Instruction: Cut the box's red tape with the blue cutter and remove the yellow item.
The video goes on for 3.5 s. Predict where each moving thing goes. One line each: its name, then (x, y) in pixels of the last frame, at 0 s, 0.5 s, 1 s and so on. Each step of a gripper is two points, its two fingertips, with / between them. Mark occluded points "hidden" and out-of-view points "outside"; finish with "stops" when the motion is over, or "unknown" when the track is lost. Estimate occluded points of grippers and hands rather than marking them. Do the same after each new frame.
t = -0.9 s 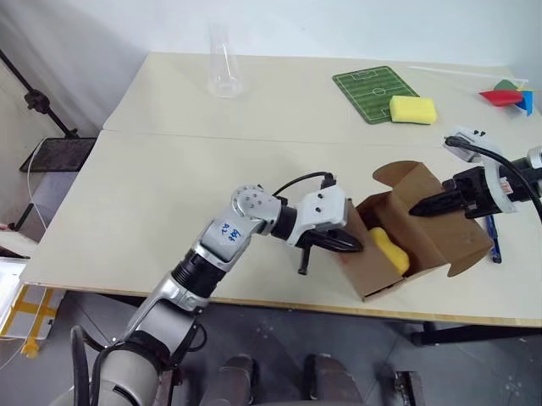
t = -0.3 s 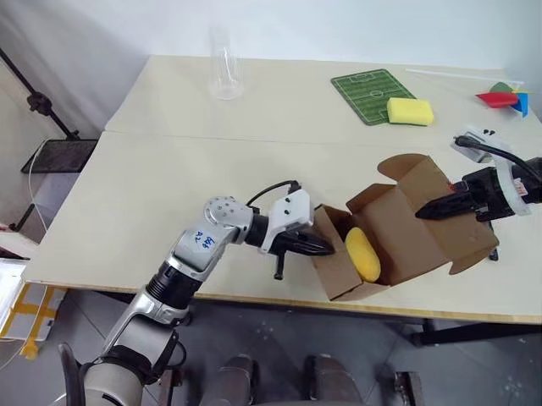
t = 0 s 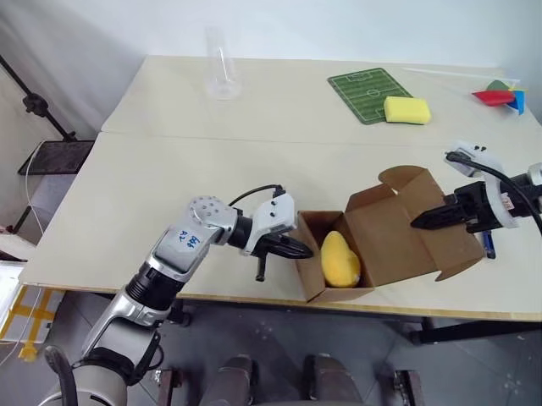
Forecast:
brown cardboard box: (387, 238) (378, 238) (375, 227) (366, 224) (371, 225) (377, 226) (379, 225) (376, 216)
yellow plush toy: (340, 261) (332, 261) (324, 244) (314, 242) (318, 243) (323, 244) (325, 238) (288, 127)
left gripper: (313, 255)/(309, 250) (307, 256)/(303, 251) (300, 246)/(296, 216) (187, 244)/(176, 214) (256, 250)/(247, 224) (324, 256)/(318, 234) (337, 238)/(337, 229) (282, 122)/(285, 113)
right gripper: (411, 224)/(415, 224) (401, 226)/(406, 227) (390, 227)/(396, 228) (443, 226)/(455, 178) (440, 265)/(464, 218) (438, 305)/(472, 257) (449, 306)/(494, 262) (407, 265)/(443, 218)

